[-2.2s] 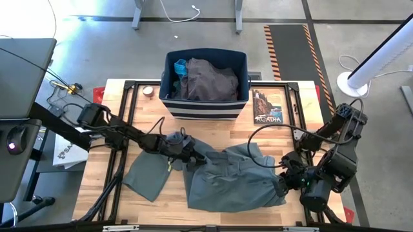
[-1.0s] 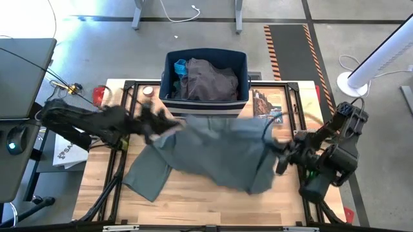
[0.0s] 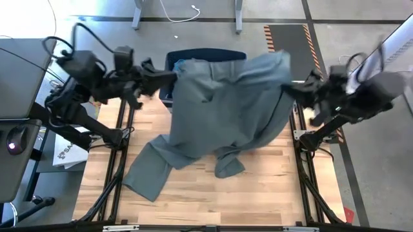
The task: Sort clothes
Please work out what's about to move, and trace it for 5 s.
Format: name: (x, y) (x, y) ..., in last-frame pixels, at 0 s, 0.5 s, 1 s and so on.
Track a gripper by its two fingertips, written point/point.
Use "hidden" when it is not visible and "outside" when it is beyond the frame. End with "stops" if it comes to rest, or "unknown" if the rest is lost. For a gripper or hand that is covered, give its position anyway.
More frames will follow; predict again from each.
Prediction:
gray-green pants: (214, 121) (201, 147) (199, 147) (197, 146) (197, 146) (197, 146) (201, 144) (216, 160) (223, 162) stops
robot's left gripper: (176, 72)/(176, 72) (214, 104)/(214, 104) (219, 107)/(219, 107) (221, 105)/(221, 105) (225, 105)/(225, 105) (224, 103)/(224, 104) (195, 86)/(194, 91) (189, 127)/(186, 132) (212, 129)/(210, 131) (223, 120)/(218, 127) (223, 116)/(215, 129)
robot's right gripper: (282, 85)/(282, 85) (243, 122)/(243, 122) (227, 119)/(227, 119) (222, 117)/(223, 111) (215, 112)/(217, 104) (217, 106)/(217, 105) (234, 109)/(234, 108) (262, 138)/(261, 137) (270, 139)/(270, 138) stops

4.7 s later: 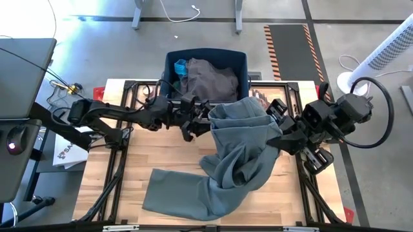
gray-green pants: (223, 162) (223, 162) (223, 161) (223, 160) (223, 160) (225, 154) (236, 124) (234, 83) (215, 91) (211, 99) (210, 85)
robot's left gripper: (225, 115)/(220, 124) (224, 121)/(217, 136) (224, 119)/(218, 134) (231, 116)/(225, 131) (230, 108)/(222, 122) (209, 116)/(209, 116) (190, 89)/(190, 89) (172, 16)/(172, 16) (129, 40)/(129, 40) (128, 94)/(128, 94) (155, 9)/(155, 9)
robot's right gripper: (269, 140)/(269, 139) (269, 139)/(269, 138) (270, 138)/(270, 137) (270, 136)/(270, 136) (271, 138)/(270, 138) (275, 140)/(275, 140) (309, 99)/(309, 99) (318, 23)/(318, 23) (295, 54)/(294, 53) (306, 100)/(306, 99) (267, 19)/(267, 19)

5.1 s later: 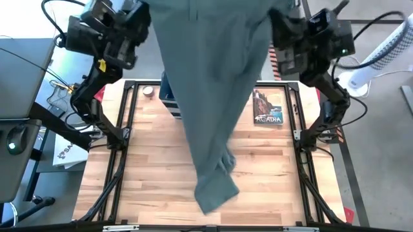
gray-green pants: (210, 81) (204, 88) (203, 156) (206, 176) (212, 174) (214, 176) (213, 180) (212, 183) stops
robot's left gripper: (148, 0)/(148, 0) (122, 57)/(122, 57) (144, 173)/(144, 173) (171, 143)/(171, 143) (182, 136)/(182, 136) (191, 125)/(191, 125) (187, 154)/(187, 154) (185, 182)/(185, 182) (186, 183)/(186, 183) (182, 168)/(185, 172) (188, 164)/(189, 168)
robot's right gripper: (275, 11)/(275, 10) (278, 67)/(278, 67) (257, 189)/(257, 188) (234, 152)/(234, 152) (241, 144)/(241, 143) (240, 137)/(240, 137) (243, 171)/(243, 171) (233, 201)/(233, 201) (231, 195)/(231, 195) (236, 185)/(240, 183) (234, 187)/(240, 181)

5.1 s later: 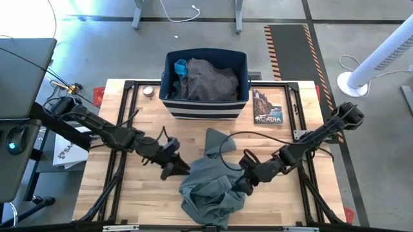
gray-green pants: (212, 184) (212, 184) (212, 183) (213, 181) (215, 174) (214, 172) (214, 172) (217, 174) (219, 176) (217, 180) (214, 174)
robot's left gripper: (190, 168)/(190, 173) (187, 178)/(185, 184) (182, 185)/(180, 190) (174, 188)/(171, 193) (178, 166)/(178, 172) (190, 162)/(191, 169) (197, 157)/(198, 168) (206, 157)/(206, 168) (206, 162)/(206, 171) (205, 172)/(205, 173) (208, 165)/(208, 166)
robot's right gripper: (232, 190)/(236, 184) (232, 201)/(231, 195) (222, 228)/(223, 218) (214, 202)/(219, 192) (215, 182)/(223, 176) (221, 178)/(230, 172) (223, 178)/(231, 172) (223, 180)/(232, 175) (222, 181)/(231, 176) (227, 165)/(234, 160) (254, 141)/(259, 134)

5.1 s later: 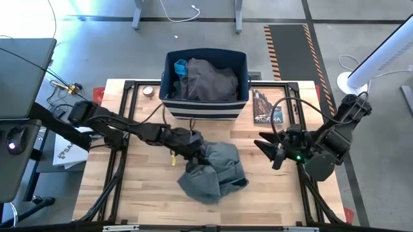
gray-green pants: (214, 172) (213, 150) (215, 117) (211, 72) (209, 75) (206, 79) (204, 80) stops
robot's left gripper: (209, 163)/(209, 164) (210, 148)/(210, 148) (209, 105)/(208, 105) (197, 52)/(197, 52) (208, 60)/(208, 60) (199, 73)/(200, 73) (191, 77)/(192, 77) (193, 69)/(198, 69) (194, 59)/(197, 59) (205, 89)/(209, 90) (194, 99)/(200, 101)

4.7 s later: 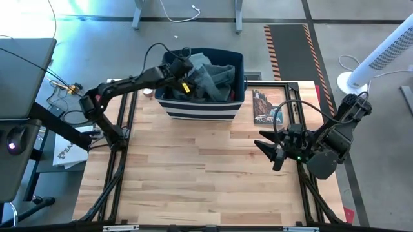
robot's left gripper: (202, 94)/(207, 95) (193, 100)/(199, 102) (192, 84)/(197, 85) (183, 78)/(186, 81) (169, 82)/(173, 87) (162, 100)/(164, 105) (156, 105)/(157, 110) (162, 115)/(162, 119) (167, 118)/(166, 122) (168, 120)/(168, 123) (168, 121)/(168, 124)
robot's right gripper: (255, 141)/(259, 132) (254, 143)/(259, 134) (254, 143)/(258, 134) (252, 139)/(256, 130) (250, 129)/(253, 119) (257, 117)/(260, 106) (261, 119)/(263, 110) (256, 133)/(255, 126) (254, 132)/(253, 125) (259, 134)/(256, 128) (259, 135)/(258, 129)

